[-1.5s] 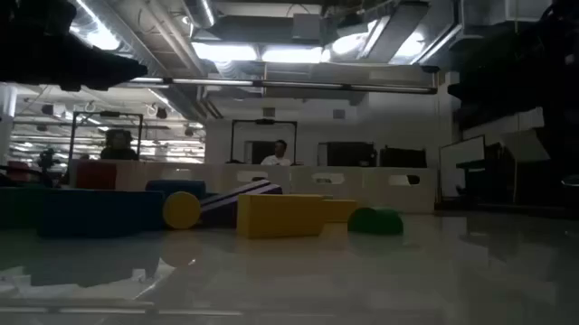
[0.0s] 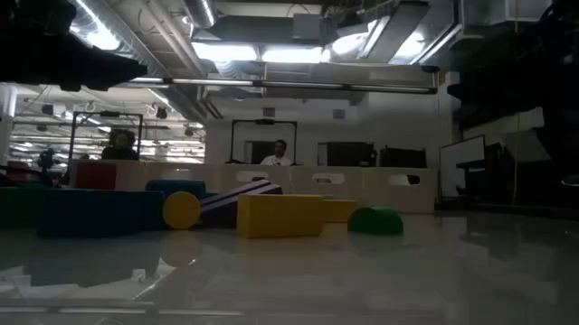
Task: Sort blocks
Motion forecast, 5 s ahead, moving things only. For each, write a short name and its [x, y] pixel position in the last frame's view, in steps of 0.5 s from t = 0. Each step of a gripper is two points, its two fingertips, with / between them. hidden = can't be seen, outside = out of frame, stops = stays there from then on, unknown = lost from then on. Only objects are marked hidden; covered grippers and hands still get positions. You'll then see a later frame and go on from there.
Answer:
robot's left gripper: [146, 72]/[138, 68] [146, 71]/[138, 69] [146, 71]/[138, 59] [146, 47]/[139, 31] [157, 27]/[149, 12] [164, 47]/[153, 32] [160, 89]/[145, 77] [115, 134]/[99, 126] [102, 148]/[83, 145] [104, 162]/[80, 161] [105, 162]/[81, 161]
robot's right gripper: [464, 83]/[448, 93] [455, 90]/[444, 96] [455, 88]/[444, 94] [462, 85]/[448, 93] [458, 70]/[446, 81] [459, 62]/[446, 73] stops

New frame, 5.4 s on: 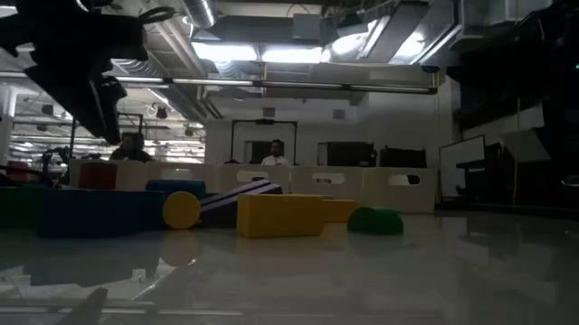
red block: [98, 176] [98, 176] [98, 176] [97, 176] [98, 175] [149, 123] [173, 113] [180, 134] hidden hidden hidden
robot's left gripper: [117, 143]/[104, 136] [100, 150]/[102, 142] [101, 156]/[106, 150] [101, 177]/[108, 177] [99, 179]/[102, 178] [154, 114]/[159, 108] [157, 101]/[166, 99] [180, 129]/[189, 129] [174, 148]/[188, 152] [183, 145]/[195, 148] [189, 146]/[200, 149]
robot's right gripper: [459, 62]/[446, 74] [458, 63]/[446, 74] [458, 63]/[446, 75] [459, 63]/[446, 74] [459, 62]/[446, 74] [461, 46]/[448, 59] [464, 33]/[451, 47] [449, 41]/[435, 54] [403, 44]/[389, 59] [387, 132]/[372, 139] [387, 174]/[366, 176]

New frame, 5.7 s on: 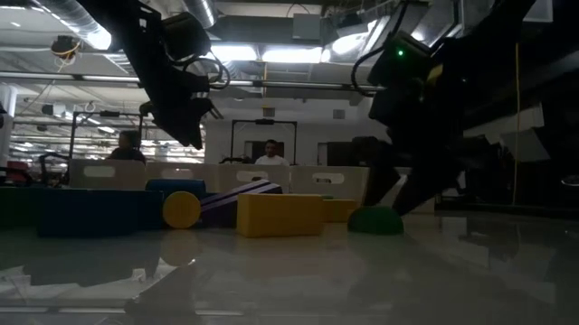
flat yellow block: [340, 211] [340, 194] [340, 177] [333, 158] [322, 137] hidden hidden hidden hidden hidden hidden
blue block: [175, 190] [175, 190] [175, 190] [175, 190] [175, 190] [175, 190] [175, 190] [175, 190] [173, 190] [175, 189] [175, 124]
robot's left gripper: [188, 146]/[200, 149] [191, 146]/[202, 148] [196, 119]/[206, 118] [185, 101]/[190, 90] [175, 92]/[174, 76] [172, 111]/[167, 99] [183, 154]/[176, 150] [178, 182]/[168, 181] [176, 193]/[166, 193] [173, 198]/[167, 199] [182, 129]/[180, 128]
robot's right gripper: [392, 218]/[366, 210] [398, 233]/[373, 227] [366, 199]/[354, 198] [331, 133]/[322, 128] [334, 140]/[329, 136] [324, 169]/[320, 162] [331, 170]/[326, 159] [327, 161]/[319, 148] [323, 148]/[314, 133] [328, 139]/[317, 122] [355, 138]/[346, 130]

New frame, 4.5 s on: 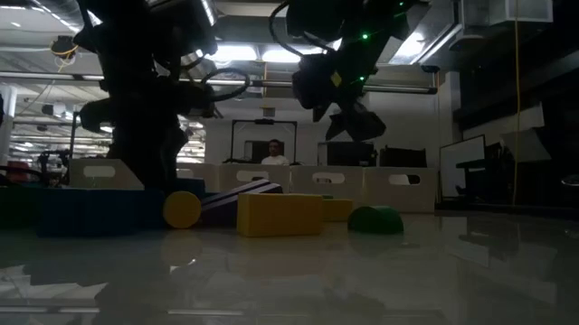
blue block: [175, 189] [175, 124] [153, 99] [138, 112] hidden hidden hidden hidden hidden hidden hidden
yellow block: [333, 210] [333, 210] [333, 210] [333, 210] [332, 210] [332, 210] [327, 204] [316, 190] [319, 143] [340, 162] [336, 174]
robot's left gripper: [173, 198]/[167, 199] [182, 129]/[180, 128] [141, 101]/[148, 100] [123, 125]/[134, 126] [126, 137]/[140, 141] [136, 136]/[150, 138] [141, 129]/[151, 119] [50, 132]/[62, 125] [24, 143]/[42, 139] [56, 146]/[75, 143] [74, 153]/[93, 155]
robot's right gripper: [328, 139]/[317, 122] [355, 138]/[346, 130] [348, 159]/[333, 164] [352, 178]/[332, 179] [345, 189]/[328, 188] [344, 212]/[327, 209] [330, 225]/[324, 223] [336, 195]/[331, 193] [334, 147]/[331, 145] [343, 156]/[341, 153] [344, 158]/[342, 154]

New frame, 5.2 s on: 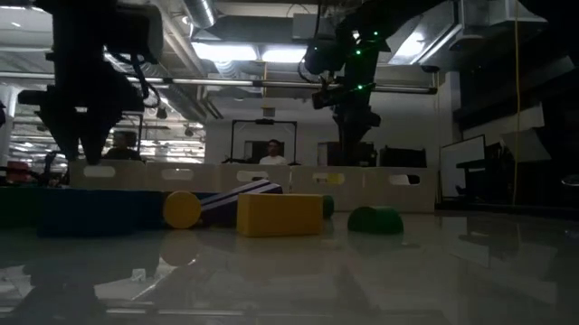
small red block: hidden hidden hidden hidden hidden [153, 161] [189, 142] hidden hidden hidden hidden
robot's left gripper: [74, 161]/[93, 165] [80, 176]/[97, 183] [77, 188]/[96, 195] [78, 204]/[92, 209] [101, 198]/[107, 200] [156, 170]/[160, 168] [193, 146]/[197, 144] [200, 142]/[207, 141] [195, 144]/[206, 143] [195, 145]/[206, 143] [204, 143]/[213, 138]
robot's right gripper: [345, 157]/[342, 153] [346, 155]/[341, 151] [358, 156]/[352, 153] [353, 156]/[348, 154] [343, 148]/[334, 152] [333, 183]/[326, 181] [324, 186]/[317, 183] [322, 185]/[316, 182] [321, 185]/[315, 182] [328, 220]/[320, 213] [331, 215]/[326, 211]

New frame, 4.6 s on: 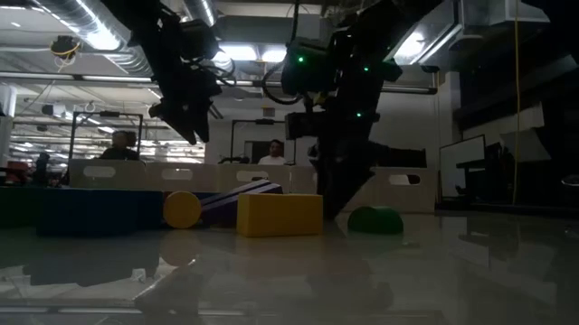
purple plank block: [235, 194] [235, 194] [235, 194] [235, 194] [235, 194] [235, 194] [235, 194] [233, 194] [227, 154] [225, 125] [236, 138]
robot's left gripper: [195, 145]/[206, 143] [205, 142]/[214, 137] [216, 134]/[223, 128] [223, 125]/[228, 116] [237, 104]/[237, 89] [249, 168]/[247, 161] [249, 186]/[249, 183] [251, 197]/[252, 197] [251, 173]/[251, 172] [235, 107]/[237, 108] [241, 115]/[245, 116]
robot's right gripper: [329, 221]/[320, 215] [338, 207]/[332, 205] [365, 157]/[357, 153] [395, 155]/[391, 151] [398, 166]/[398, 164] [390, 168]/[391, 165] [383, 169]/[385, 167] [382, 169]/[384, 167] [369, 168]/[370, 168] [360, 162]/[355, 161] [348, 156]/[341, 151]

